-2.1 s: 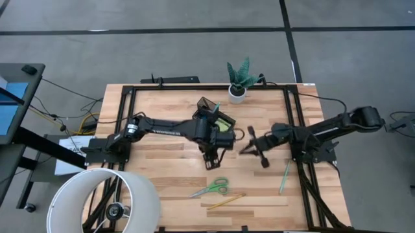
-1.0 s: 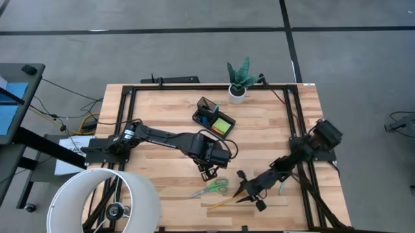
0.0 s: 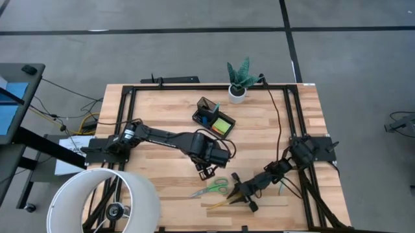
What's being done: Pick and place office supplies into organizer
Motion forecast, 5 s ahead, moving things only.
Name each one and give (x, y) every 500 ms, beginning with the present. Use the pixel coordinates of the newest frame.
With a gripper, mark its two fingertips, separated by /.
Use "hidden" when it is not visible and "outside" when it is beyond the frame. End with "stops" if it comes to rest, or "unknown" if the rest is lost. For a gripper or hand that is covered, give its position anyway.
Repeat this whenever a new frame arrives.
yellow pencil: (226, 201) (226, 201) (227, 199) (228, 196) (228, 194) hidden hidden hidden hidden hidden (213, 109)
robot's left gripper: (199, 156)/(202, 162) (200, 153)/(202, 160) (200, 154)/(202, 161) (199, 155)/(202, 161) (201, 145)/(204, 151) (187, 98)/(192, 104) (182, 82)/(187, 88) (179, 76)/(184, 83) (179, 76)/(183, 82) (179, 76)/(183, 82) (181, 81)/(186, 87)
robot's right gripper: (232, 205)/(230, 201) (232, 204)/(230, 200) (229, 205)/(227, 201) (227, 201)/(227, 200) (221, 184)/(220, 184) (227, 128)/(227, 128) (224, 102)/(224, 102) (217, 108)/(217, 108) (213, 110)/(215, 107) (232, 111)/(233, 107) (273, 162)/(272, 159)

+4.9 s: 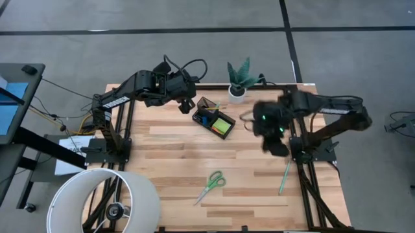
mint green pen: (285, 177) (285, 177) (284, 177) (281, 175) (267, 167) (258, 166) stops
robot's left gripper: (181, 81)/(185, 87) (181, 82)/(186, 87) (181, 82)/(186, 87) (181, 82)/(186, 87) (181, 82)/(186, 88) (183, 85)/(188, 91) (185, 92)/(190, 98) (186, 94)/(191, 100) stops
robot's right gripper: (262, 151)/(261, 148) (295, 178)/(294, 175) (295, 179)/(295, 179) (286, 180)/(286, 180) (263, 174)/(263, 174) (234, 170)/(234, 170) (254, 164)/(254, 164) (257, 163)/(257, 163) (255, 169)/(254, 162) (250, 169)/(249, 164) (247, 171)/(247, 167)

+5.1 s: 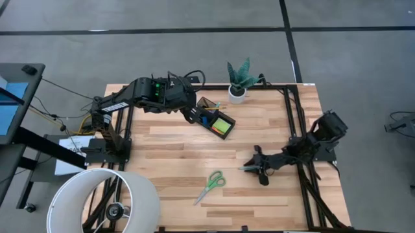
robot's left gripper: (186, 97)/(192, 102) (186, 98)/(192, 103) (187, 99)/(192, 104) (187, 101)/(192, 106) (187, 101)/(192, 106) stops
robot's right gripper: (246, 171)/(246, 166) (243, 170)/(243, 167) (240, 170)/(240, 169) (235, 170)/(235, 166) (231, 169)/(232, 166) (235, 175)/(235, 171) (236, 175)/(236, 173) (243, 171)/(243, 171) (243, 163)/(243, 163) (267, 168)/(267, 165) (296, 174)/(296, 170)

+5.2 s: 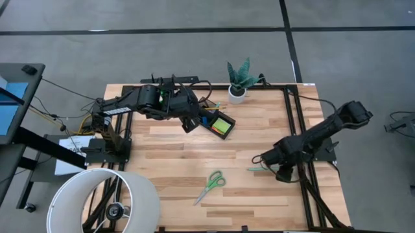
mint green pen: (264, 169) (256, 169) (246, 170) (246, 170) (246, 170) (246, 170) (246, 170) (246, 170) hidden hidden hidden
robot's left gripper: (187, 102)/(191, 108) (188, 102)/(191, 109) (188, 105)/(192, 111) (188, 105)/(192, 112) (188, 105)/(192, 112) (206, 130)/(209, 135) (219, 153)/(221, 157) (229, 164)/(231, 169) (236, 163)/(237, 168) stops
robot's right gripper: (289, 173)/(289, 170) (274, 168)/(274, 168) (269, 166)/(269, 166) (268, 170)/(269, 166) (266, 169)/(266, 166) (265, 170)/(265, 167) (265, 170)/(265, 167) (258, 172)/(258, 169) (262, 174)/(262, 171) (270, 174)/(270, 172) (268, 174)/(268, 172)

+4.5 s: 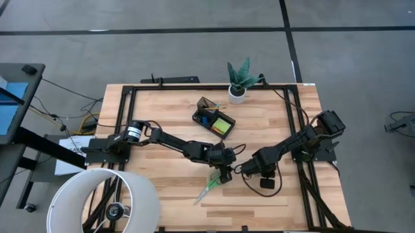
robot's left gripper: (233, 163)/(234, 169) (233, 163)/(234, 169) (232, 164)/(233, 170) (230, 170)/(230, 171) (231, 172)/(231, 172) (233, 172)/(233, 172) (236, 171)/(236, 171) (237, 169)/(237, 169) (238, 169)/(238, 169) (239, 168)/(240, 173) (236, 171)/(238, 176)
robot's right gripper: (270, 174)/(270, 172) (268, 174)/(268, 172) (266, 173)/(266, 173) (266, 173)/(266, 173) (265, 174)/(266, 172) (263, 173)/(264, 172) (266, 175)/(266, 175) (263, 172)/(263, 172) (261, 167)/(261, 167) (264, 167)/(264, 167) (270, 164)/(270, 164)

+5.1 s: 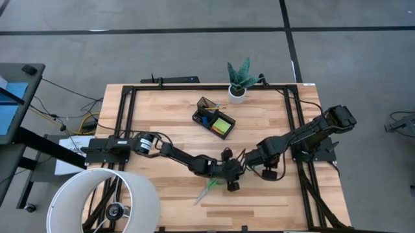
robot's left gripper: (237, 171)/(238, 176) (237, 172)/(238, 176) (237, 172)/(238, 175) (237, 171)/(238, 175) (237, 171)/(238, 174) (238, 170)/(239, 174) (238, 171)/(239, 175) (238, 170)/(239, 175) (240, 170)/(240, 171) (227, 148)/(227, 149) (203, 99)/(203, 99)
robot's right gripper: (271, 164)/(271, 164) (262, 164)/(262, 164) (265, 168)/(266, 163) (267, 167)/(267, 163) (267, 168)/(267, 166) (267, 170)/(267, 169) (266, 170)/(266, 170) (259, 171)/(259, 171) (259, 170)/(259, 170) (262, 164)/(262, 162) (250, 160)/(251, 159)

